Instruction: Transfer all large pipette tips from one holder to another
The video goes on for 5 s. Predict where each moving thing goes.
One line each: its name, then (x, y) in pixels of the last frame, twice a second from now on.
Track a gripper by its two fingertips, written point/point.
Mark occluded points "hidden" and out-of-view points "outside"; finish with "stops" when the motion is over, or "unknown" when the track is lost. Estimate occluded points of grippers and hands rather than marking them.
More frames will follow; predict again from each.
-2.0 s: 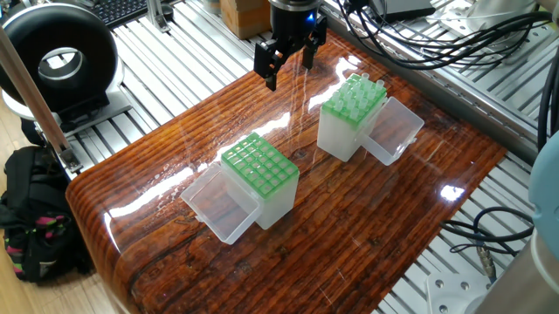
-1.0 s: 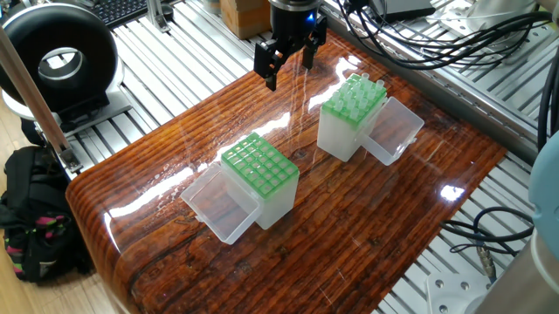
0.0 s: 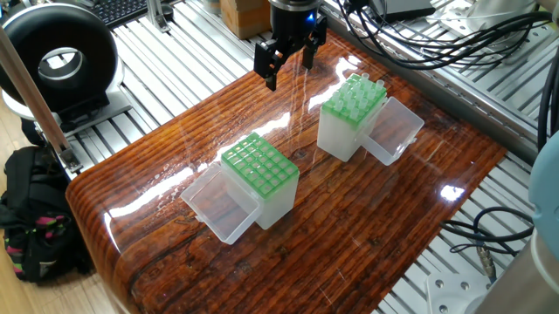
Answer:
gripper: (271, 89)/(304, 70) (271, 89)/(304, 70) (283, 85)/(292, 81) (282, 83)/(283, 83) (283, 82)/(283, 82) (284, 82)/(284, 82) (289, 83)/(289, 83) (307, 83)/(307, 83) (310, 83)/(317, 72) stops

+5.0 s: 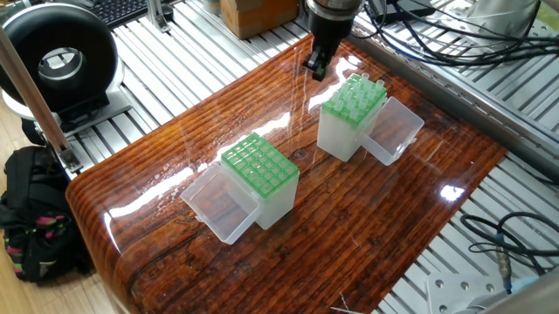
gripper: (308, 86)/(318, 73) (312, 87)/(320, 77) (318, 89)/(325, 80) (319, 92)/(327, 83) (322, 96)/(329, 87) (325, 100)/(332, 91) (326, 100)/(333, 92) stops

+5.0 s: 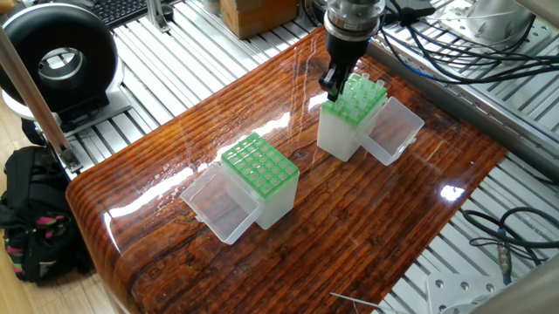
large clear pipette tip: (334, 114) (335, 112) (335, 110) (335, 104) (335, 102) (337, 95) (339, 93) (341, 88) (341, 85) (341, 84) (341, 78)
gripper: (332, 99)/(335, 96) (334, 97)/(335, 96) (334, 94)/(334, 94) (333, 88)/(333, 87) (334, 82)/(334, 82) (337, 78)/(337, 78) (339, 74)/(340, 73) (340, 70)/(340, 70) (340, 66)/(340, 66) (340, 61)/(341, 61) (341, 57)/(341, 57)

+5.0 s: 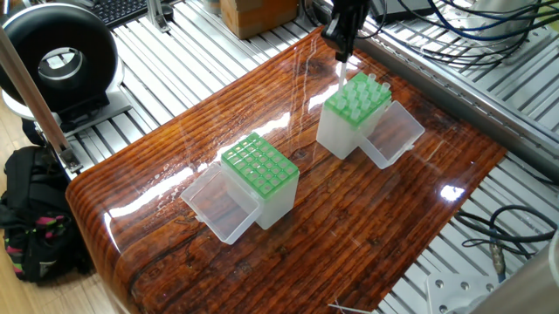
large clear pipette tip: (341, 78) (341, 78) (341, 78) (342, 71) (342, 71) (342, 71) (342, 71) (300, 90) (290, 106) (289, 114) (289, 114)
gripper: (341, 60)/(341, 60) (341, 56)/(341, 56) (341, 53)/(341, 53) (341, 50)/(341, 49) (341, 45)/(341, 45) (332, 41)/(332, 41) (304, 46)/(305, 46) (292, 58)/(293, 58) (294, 69)/(294, 69) (292, 85)/(292, 85) (297, 99)/(297, 98)

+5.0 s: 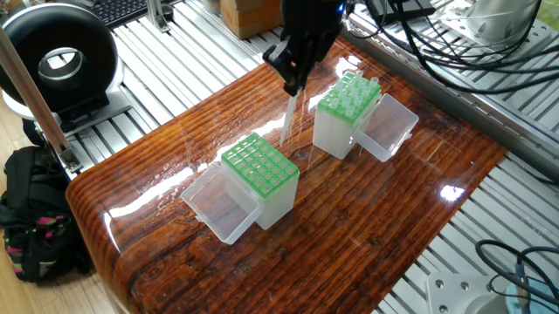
large clear pipette tip: (289, 114) (293, 127) (296, 135) (296, 136) (296, 136) (296, 139) (296, 143) stops
gripper: (292, 92)/(293, 92) (300, 103)/(300, 103) (298, 108)/(299, 108) (296, 111)/(297, 111) (296, 114)/(296, 113) (295, 116)/(295, 116) (296, 119)/(296, 118) stops

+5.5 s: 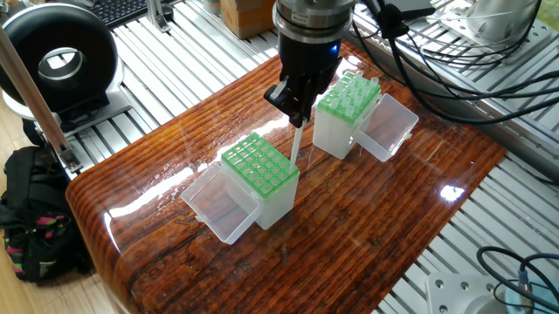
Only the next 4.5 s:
large clear pipette tip: (296, 145) (296, 145) (294, 151) (286, 184) stops
gripper: (292, 126)/(301, 119) (290, 127)/(302, 118) (289, 126)/(301, 117) (296, 109)/(306, 100) (306, 84)/(314, 75) (309, 80)/(315, 71) (312, 85)/(317, 76) (314, 91)/(319, 81) (321, 99)/(325, 88) (326, 101)/(329, 90)

